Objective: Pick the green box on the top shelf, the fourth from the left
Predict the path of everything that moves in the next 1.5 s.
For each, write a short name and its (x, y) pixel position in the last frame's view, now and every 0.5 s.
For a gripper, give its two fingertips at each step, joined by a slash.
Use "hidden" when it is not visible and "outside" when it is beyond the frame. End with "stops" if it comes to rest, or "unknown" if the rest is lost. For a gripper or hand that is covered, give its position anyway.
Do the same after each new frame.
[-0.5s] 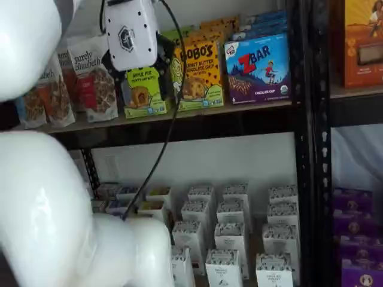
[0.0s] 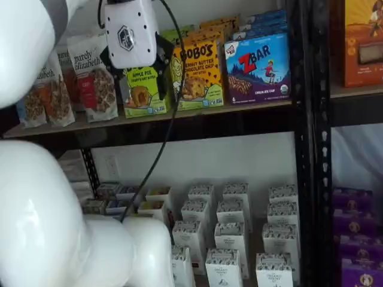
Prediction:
robot gripper: (117, 105)/(162, 100) (116, 103)/(160, 98) (109, 99)/(151, 94) (106, 96)/(146, 93)

